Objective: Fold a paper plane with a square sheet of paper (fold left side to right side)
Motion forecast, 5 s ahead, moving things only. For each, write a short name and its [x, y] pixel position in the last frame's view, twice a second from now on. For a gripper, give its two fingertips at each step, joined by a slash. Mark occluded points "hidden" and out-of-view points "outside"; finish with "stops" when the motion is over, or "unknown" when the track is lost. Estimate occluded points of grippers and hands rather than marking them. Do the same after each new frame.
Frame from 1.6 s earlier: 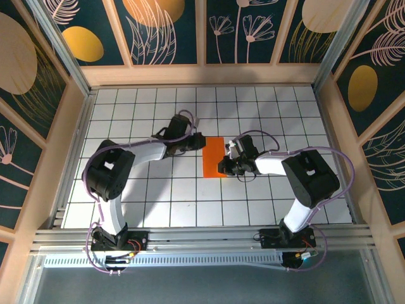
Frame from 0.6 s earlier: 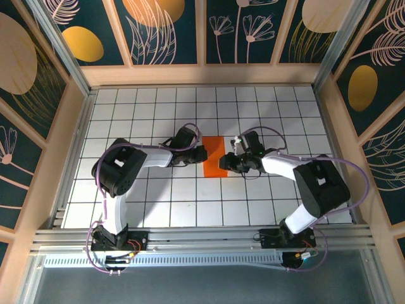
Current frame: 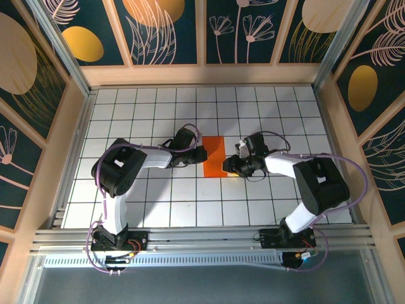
robot's left gripper: [206, 157]/[206, 157] [206, 157]/[206, 157] [206, 157]/[206, 157] [201, 153]/[205, 152] [208, 165]/[218, 169] [218, 168]/[230, 178] [218, 168]/[224, 173] [222, 170]/[222, 170] [217, 166]/[217, 166] stops
robot's right gripper: [222, 170]/[229, 172] [220, 166]/[225, 168] [221, 155]/[224, 157] [223, 156]/[223, 156] [224, 158]/[224, 158] [224, 158]/[224, 158] [224, 158]/[224, 158] [225, 153]/[227, 154] [240, 137]/[247, 141] [235, 166]/[235, 166] [224, 173]/[224, 173]

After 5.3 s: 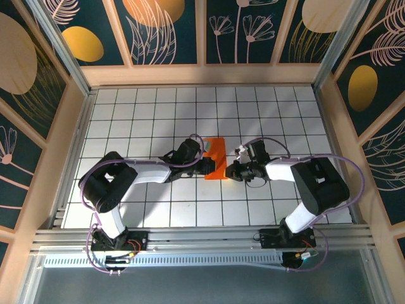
robot's left gripper: [215, 166]/[215, 166] [211, 166]/[211, 166] [208, 164]/[208, 164] stops
robot's right gripper: [224, 175]/[224, 175] [225, 175]/[225, 175] [225, 175]/[225, 176] [225, 175]/[225, 175] [225, 175]/[225, 175] [225, 175]/[225, 175] [225, 175]/[225, 175] [221, 164]/[221, 164] [212, 161]/[212, 161] [214, 163]/[214, 163] [215, 165]/[216, 165]

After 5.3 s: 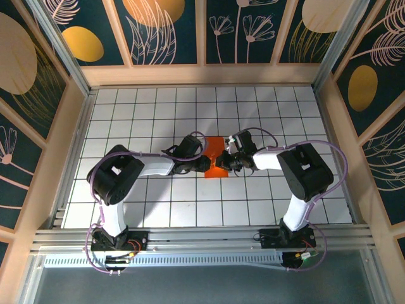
robot's left gripper: [205, 164]/[208, 164] [204, 157]/[207, 157] [211, 170]/[213, 170] [210, 173]/[211, 173] stops
robot's right gripper: [216, 165]/[216, 165] [216, 165]/[216, 165] [216, 165]/[216, 165] [216, 165]/[216, 165] [216, 165]/[216, 165] [216, 165]/[216, 165] [216, 165]/[216, 165] [212, 164]/[212, 164] [212, 166]/[212, 166] [218, 158]/[219, 158] [227, 151]/[227, 151]

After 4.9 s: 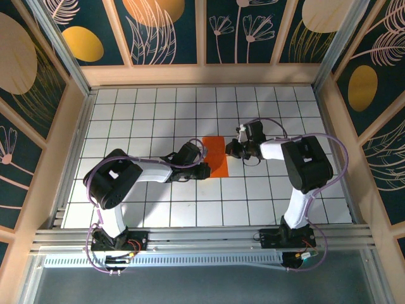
robot's left gripper: [209, 173]/[209, 173] [209, 173]/[209, 173] [209, 173]/[209, 173] [214, 165]/[214, 165] [214, 169]/[214, 169] [213, 171]/[213, 171] [210, 175]/[210, 175] [209, 178]/[209, 178] [204, 175]/[205, 175] [198, 163]/[204, 162] [205, 160]/[207, 160]
robot's right gripper: [226, 151]/[226, 151] [219, 153]/[219, 153] [217, 159]/[217, 159] [217, 159]/[217, 159] [217, 159]/[217, 159] [217, 159]/[217, 159] [217, 159]/[217, 159] [217, 159]/[217, 159] [217, 158]/[218, 158] [224, 144]/[237, 148] [228, 151]/[240, 155]

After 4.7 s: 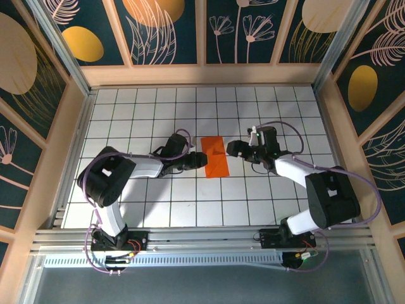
orange paper: [215, 157] [213, 157] [212, 156] [212, 156] [212, 156] [211, 155] [216, 135] [221, 115] [220, 112] [220, 118] [218, 119]
robot's left gripper: [201, 162]/[207, 161] [206, 159]/[206, 159] [203, 157]/[203, 157] [202, 157]/[202, 157] [202, 160]/[202, 160] [199, 161]/[202, 160] [189, 145]/[198, 141] [193, 130]/[199, 127] [211, 128]/[212, 126] stops
robot's right gripper: [228, 149]/[240, 153] [227, 152]/[238, 155] [217, 153]/[227, 156] [209, 150]/[218, 153] [208, 151]/[214, 154] [208, 152]/[211, 153] [214, 137]/[214, 137] [228, 111]/[228, 111] [223, 112]/[223, 112] [222, 115]/[222, 115] [223, 118]/[227, 119]

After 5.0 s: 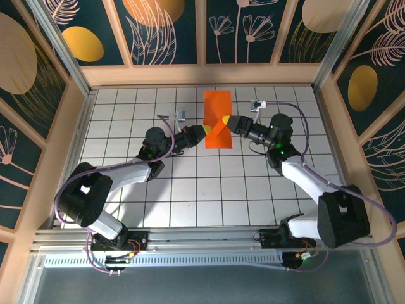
orange paper: [218, 119] [203, 124] [197, 139] [196, 157] [200, 160] stops
robot's left gripper: [210, 128]/[210, 128] [198, 129]/[198, 129] [192, 143]/[192, 143] [195, 161]/[195, 161] [205, 165]/[210, 165] [208, 159]/[218, 159] [185, 146]/[193, 143] [172, 151]/[179, 146] [174, 152]/[180, 148] [179, 158]/[184, 154] [187, 161]/[193, 158]
robot's right gripper: [224, 118]/[227, 119] [238, 121]/[254, 123] [249, 125]/[269, 130] [258, 129]/[277, 136] [256, 131]/[274, 138] [250, 137]/[266, 143] [224, 151]/[229, 153] [211, 156]/[211, 156] [212, 160]/[212, 160] stops

